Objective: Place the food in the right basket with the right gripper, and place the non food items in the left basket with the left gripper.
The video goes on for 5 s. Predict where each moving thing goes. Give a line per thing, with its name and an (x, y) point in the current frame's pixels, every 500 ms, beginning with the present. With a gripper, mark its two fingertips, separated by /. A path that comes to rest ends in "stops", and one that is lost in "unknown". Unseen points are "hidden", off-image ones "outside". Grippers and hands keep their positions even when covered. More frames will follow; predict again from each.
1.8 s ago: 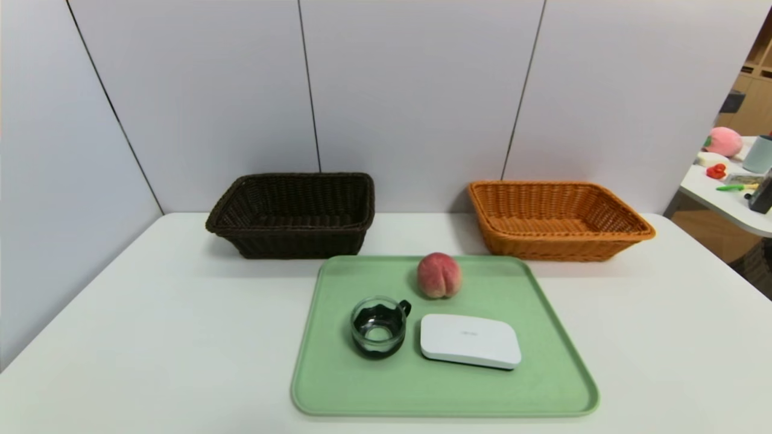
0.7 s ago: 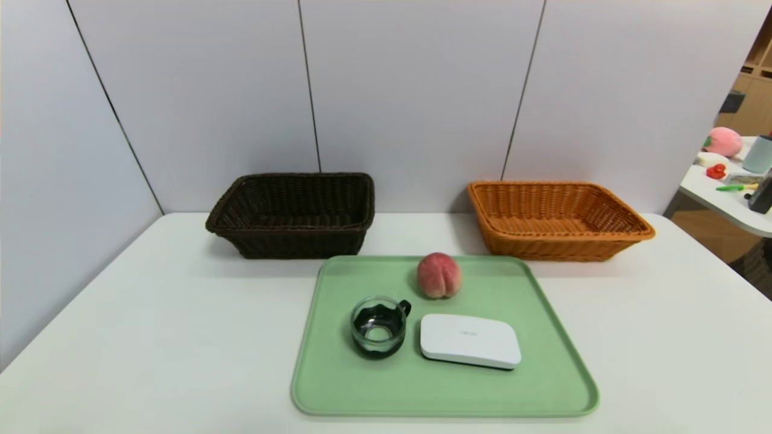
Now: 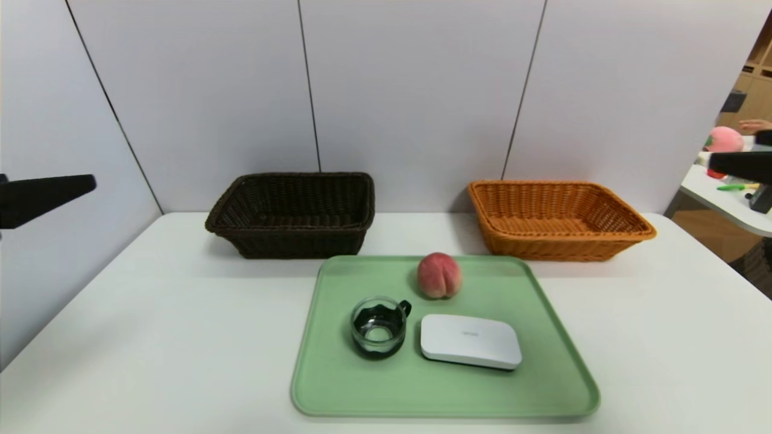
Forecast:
peach: (439, 276) (439, 276) (439, 276) (439, 276) (439, 276) (438, 276) (437, 276) (435, 270) (447, 249) (507, 216) (568, 183)
left gripper: (96, 183)/(93, 180) (217, 215)/(215, 211) (234, 233)/(232, 229) (236, 235)/(234, 231) (237, 235)/(234, 232) (237, 238)/(235, 234) (238, 241)/(236, 238) (240, 246)/(238, 243) (243, 250)/(241, 247) (246, 253)/(243, 250) (249, 256)/(246, 253)
right gripper: (709, 162)/(754, 137) (499, 233)/(549, 207) (442, 286)/(478, 257) (420, 291)/(459, 261) (414, 287)/(456, 260) (415, 284)/(456, 262) (416, 282)/(456, 264) (414, 277)/(454, 259) (424, 255)/(467, 238) (483, 219)/(524, 205) (543, 182)/(582, 172)

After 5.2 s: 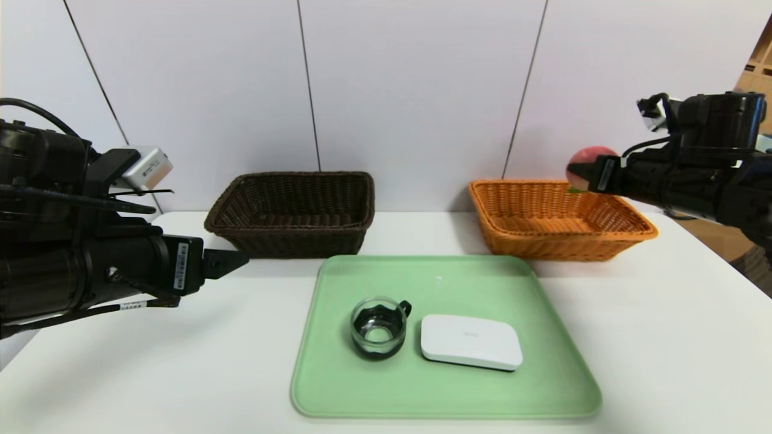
peach: (592, 170) (591, 175) (591, 175) (548, 201) (539, 211) (575, 223) (590, 227) stops
left gripper: (250, 257)/(247, 254) (250, 257)/(247, 254) (249, 257)/(246, 254) (249, 256)/(247, 254) (257, 252)/(255, 248) (318, 267)/(316, 263) (366, 288)/(367, 277) (387, 325)/(392, 301) (391, 336)/(397, 307) (388, 339)/(394, 312) (384, 333)/(387, 321)
right gripper: (567, 168)/(606, 159) (567, 172)/(604, 164) (567, 172)/(604, 164) (564, 174)/(612, 164) (571, 148)/(618, 141) (638, 148)/(688, 141) outside outside outside outside outside

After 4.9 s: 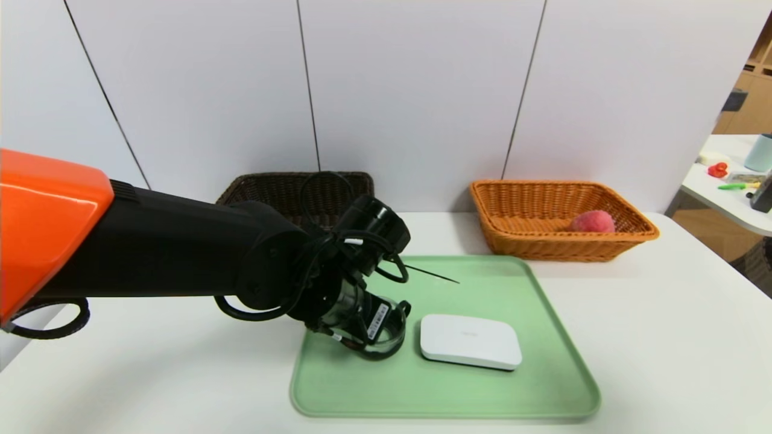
glass cup with black handle: (379, 328) (381, 324) (392, 322) (387, 274) (341, 180) (284, 160) (274, 187) (267, 209) hidden hidden hidden
left gripper: (384, 334)/(387, 321) (384, 330)/(388, 319) (396, 327)/(399, 317) (389, 274)/(391, 264) (341, 172)/(342, 163) (287, 153)/(287, 145) (279, 182)/(281, 169) (286, 213)/(288, 197) (351, 255)/(346, 233) (416, 296)/(404, 270) (471, 319)/(452, 287)

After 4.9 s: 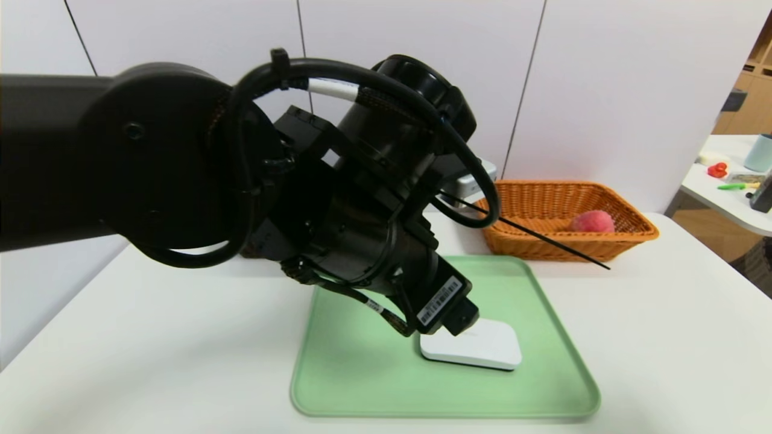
left gripper: (463, 327)/(446, 297) (494, 297)/(468, 262) (460, 342)/(445, 294) (451, 358)/(441, 305) (454, 364)/(446, 308) (454, 388)/(447, 322) (480, 404)/(469, 332) (478, 386)/(465, 318) (472, 385)/(458, 317) (465, 385)/(450, 316) (474, 388)/(456, 318)

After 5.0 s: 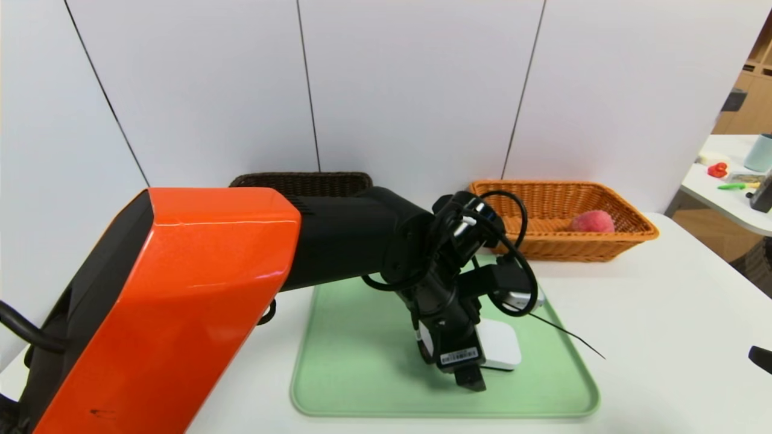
flat white box: (470, 341) (470, 341) (474, 340) (478, 339) (470, 293) (448, 231) (427, 184) (351, 146) (279, 162) (224, 170) (240, 139)
left gripper: (474, 388)/(456, 318) (476, 388)/(458, 318) (477, 379)/(461, 316) (479, 369)/(465, 314) (483, 319)/(457, 274) (474, 251)/(436, 218) (458, 199)/(414, 177) (380, 147)/(331, 138) (308, 158)/(262, 150) (252, 163)/(209, 156) (268, 131)/(223, 129)
right gripper: (749, 352)/(771, 345) (755, 354)/(771, 347) (754, 356)/(771, 349) (752, 359)/(771, 351) (751, 360)/(771, 353) (752, 360)/(771, 353) (754, 360)/(771, 353) (747, 349)/(771, 342) (709, 315)/(757, 308) (675, 287)/(743, 280) (670, 288)/(738, 281)

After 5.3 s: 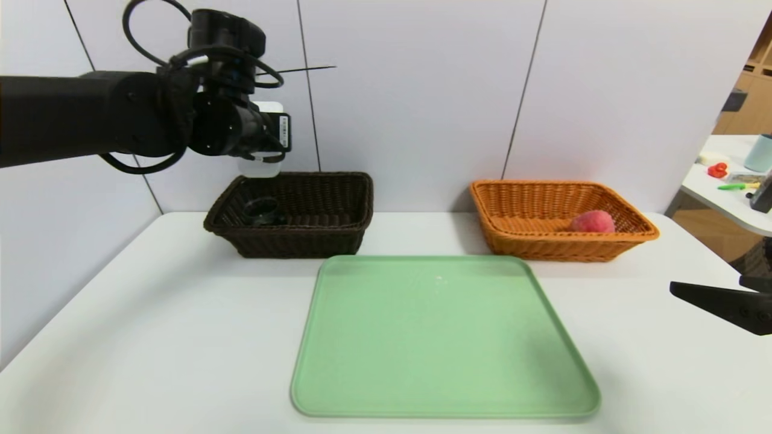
flat white box: (262, 140) (285, 172) (302, 214) (303, 221) stops
left gripper: (288, 135)/(247, 135) (308, 155)/(266, 155) (321, 163)/(275, 163) (300, 167)/(256, 167) (227, 187)/(189, 186) (110, 224)/(75, 223) (40, 246)/(6, 246) outside outside outside outside
right gripper: (671, 288)/(739, 281) (671, 297)/(740, 289) (674, 304)/(743, 295) (672, 307)/(742, 297) (674, 314)/(741, 303) (703, 343)/(760, 333) (720, 360)/(771, 351) outside outside outside outside

